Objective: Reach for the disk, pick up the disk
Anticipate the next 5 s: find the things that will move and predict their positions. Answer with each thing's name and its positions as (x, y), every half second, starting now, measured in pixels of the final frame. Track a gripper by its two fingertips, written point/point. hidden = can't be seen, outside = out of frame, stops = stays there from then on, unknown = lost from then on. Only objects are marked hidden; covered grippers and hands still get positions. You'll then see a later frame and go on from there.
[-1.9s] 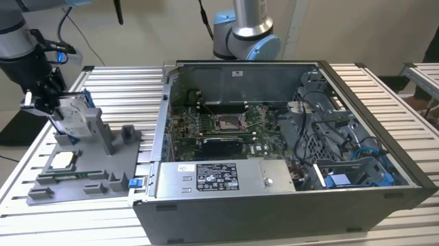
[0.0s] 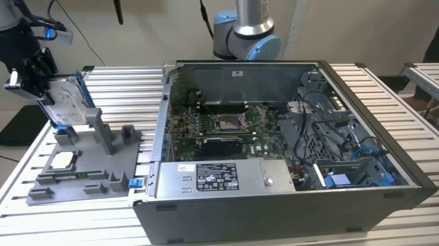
hard disk in blue caddy: (68, 103) (66, 98) (64, 94) (62, 92) (61, 90) (60, 87) (59, 85) (58, 82) (57, 80) (55, 78) (54, 75)
gripper: (54, 106)/(54, 106) (51, 101)/(51, 101) (49, 98)/(49, 98) (47, 96)/(47, 96) (46, 94)/(46, 94) (45, 91)/(45, 91) (43, 89)/(43, 89) (42, 87)/(42, 87) (40, 85)/(40, 85) (39, 83)/(39, 83) (38, 81)/(38, 81)

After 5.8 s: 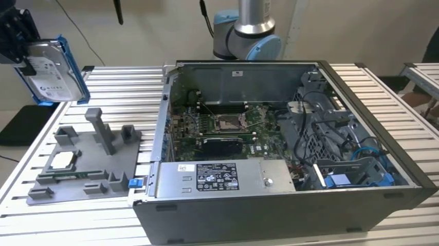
hard disk in blue caddy: (51, 72) (49, 68) (46, 64) (44, 60) (41, 56) (37, 49) (33, 42) (30, 35) (30, 34) (30, 34) (34, 33)
gripper: (35, 77)/(35, 77) (33, 74)/(33, 74) (31, 70)/(31, 70) (28, 65)/(28, 65) (25, 60)/(25, 60) (20, 52)/(20, 52) (15, 44)/(15, 44) (12, 38)/(12, 38) (11, 36)/(11, 36) (11, 36)/(11, 36) (15, 36)/(15, 36)

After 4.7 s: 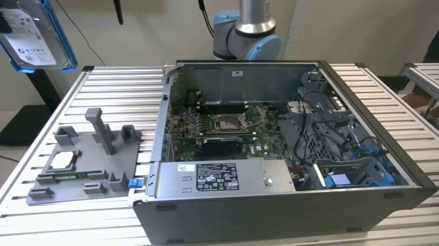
hard disk in blue caddy: (30, 33) (37, 33) (43, 33) (49, 33) (60, 33) (69, 33) (78, 33) (90, 33) (100, 33) (110, 33) (121, 32)
gripper: (12, 36)/(12, 36) (18, 36)/(18, 36) (26, 36)/(26, 36) (35, 36)/(35, 36) (44, 35)/(44, 35) (52, 35)/(52, 35) (63, 35)/(63, 35) (74, 34)/(74, 34) (85, 34)/(85, 34) (94, 34)/(94, 34) (105, 34)/(105, 34)

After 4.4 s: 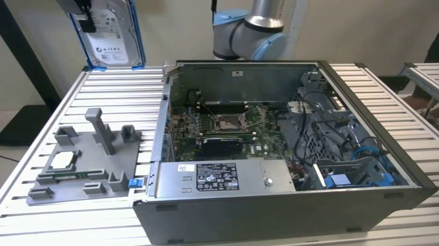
hard disk in blue caddy: (108, 33) (119, 33) (131, 32) (140, 32) (149, 32) (158, 32) (167, 32) (177, 32) (187, 32) (197, 32) (206, 32)
gripper: (92, 34)/(92, 34) (103, 34)/(103, 34) (114, 33)/(114, 33) (125, 33)/(125, 33) (135, 33)/(135, 33) (143, 32)/(143, 32) (150, 32)/(150, 32) (160, 32)/(160, 32) (171, 32)/(171, 32) (181, 32)/(181, 32) (190, 32)/(190, 32)

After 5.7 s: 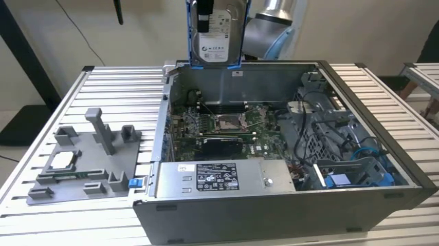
hard disk in blue caddy: (218, 32) (225, 32) (231, 33) (238, 33) (246, 33) (255, 33) (263, 33) (274, 33) (287, 33) (299, 33) (310, 33)
gripper: (201, 32)/(201, 32) (208, 32)/(208, 32) (214, 32)/(214, 32) (220, 32)/(220, 32) (229, 31)/(229, 31) (238, 31)/(238, 31) (247, 31)/(247, 31) (258, 32)/(258, 32) (270, 32)/(270, 32) (281, 32)/(281, 32) (292, 32)/(292, 32)

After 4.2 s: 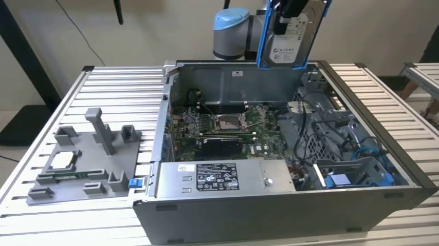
hard disk in blue caddy: (292, 33) (303, 33) (315, 33) (317, 34) (321, 35) (326, 36) (330, 39) (335, 42) (338, 43) (343, 45) (348, 47)
gripper: (274, 32)/(274, 32) (285, 32)/(285, 32) (296, 32)/(296, 32) (301, 32)/(301, 32) (302, 32)/(302, 32) (307, 35)/(307, 35) (311, 39)/(311, 39) (315, 43)/(315, 43) (319, 44)/(319, 44) (323, 46)/(323, 46) (327, 49)/(327, 49)

